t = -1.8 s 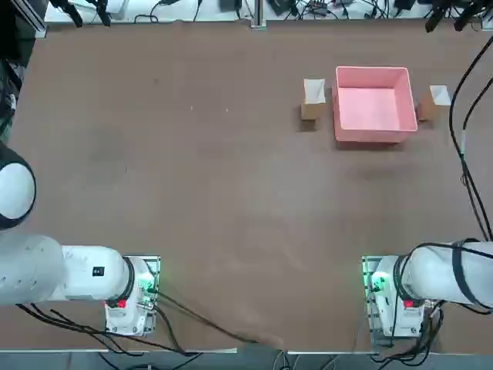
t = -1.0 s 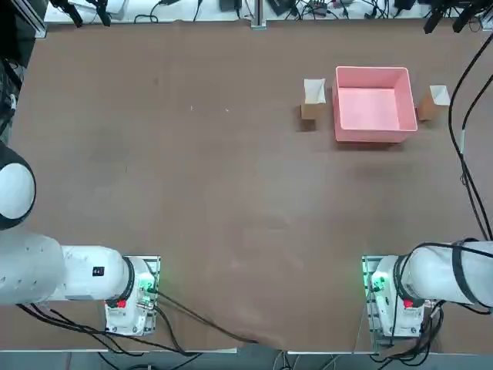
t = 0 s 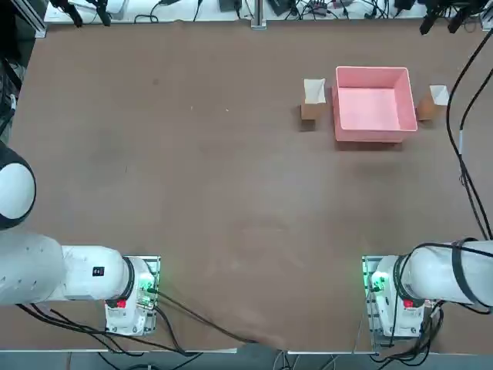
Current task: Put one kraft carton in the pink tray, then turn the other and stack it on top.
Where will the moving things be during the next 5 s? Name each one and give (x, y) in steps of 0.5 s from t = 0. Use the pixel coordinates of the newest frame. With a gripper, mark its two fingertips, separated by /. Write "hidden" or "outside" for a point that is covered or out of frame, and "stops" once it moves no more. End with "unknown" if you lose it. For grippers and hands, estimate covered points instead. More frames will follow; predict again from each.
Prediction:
kraft carton with white interior: (313, 99) (313, 99) (313, 99) (313, 99) (313, 99) (313, 99) (313, 99) (315, 96) (328, 79) (356, 61) (375, 60)
right gripper: (423, 33)/(451, 32) (391, 39)/(417, 38) (358, 45)/(382, 43) (329, 55)/(350, 52) (307, 70)/(327, 67) (297, 87)/(315, 84) (299, 96)/(310, 94) (304, 96)/(309, 95) (316, 79)/(321, 77) (345, 61)/(349, 58) (367, 66)/(370, 63)

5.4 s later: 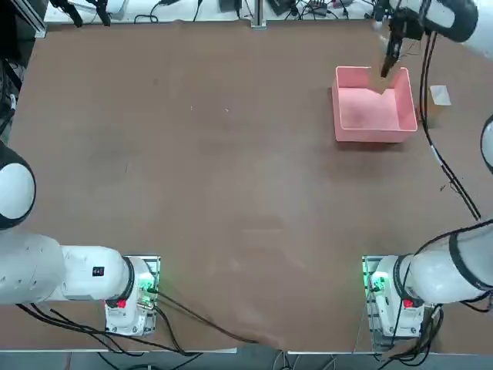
kraft carton with white interior: (385, 68) (382, 85) (381, 96) stops
right gripper: (383, 76)/(386, 72) (382, 97)/(384, 93) (383, 108)/(385, 104) (380, 114)/(382, 110) (380, 116)/(380, 106) (381, 118)/(377, 102) (392, 101)/(388, 82) (407, 87)/(405, 67) (428, 85)/(432, 68) (434, 88)/(441, 74) (431, 92)/(444, 83)

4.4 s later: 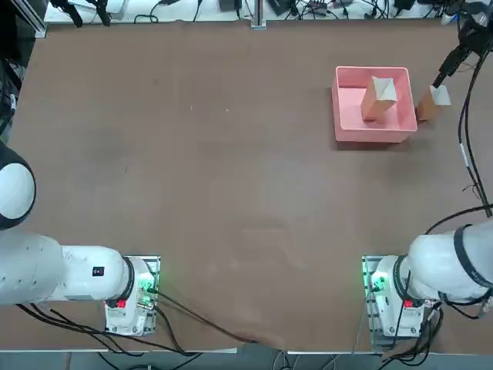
kraft carton with white interior: (434, 103) (434, 103) (434, 103) (434, 103) (434, 103) (434, 99) (441, 81) (437, 63) (421, 57) (408, 52) (394, 61)
right gripper: (434, 87)/(441, 72) (431, 91)/(443, 81) (428, 95)/(445, 90) (426, 99)/(441, 96) (424, 102)/(434, 100) (428, 99)/(434, 96) (435, 80)/(439, 76) (430, 60)/(434, 56) (420, 54)/(423, 49) (412, 52)/(414, 46) (401, 62)/(401, 57)

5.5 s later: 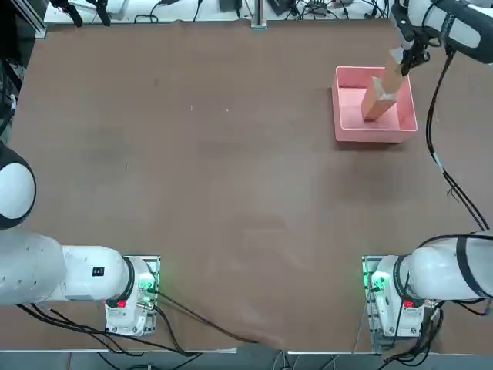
kraft carton with white interior: (395, 72) (395, 79) (391, 78) (387, 81) (384, 89) (381, 96) stops
right gripper: (404, 75)/(404, 69) (404, 82)/(404, 76) (399, 82)/(400, 76) (396, 85)/(397, 79) (395, 90)/(394, 79) (398, 96)/(391, 75) (411, 73)/(407, 49) (419, 36)/(422, 28) (416, 24)/(424, 15) (409, 28)/(439, 30) (408, 26)/(438, 32)

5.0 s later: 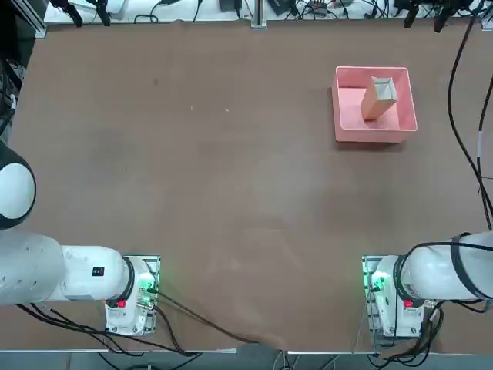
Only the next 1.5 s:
right gripper: (408, 26)/(438, 32) (416, 22)/(446, 25) (424, 20)/(455, 20) (431, 22)/(461, 21)

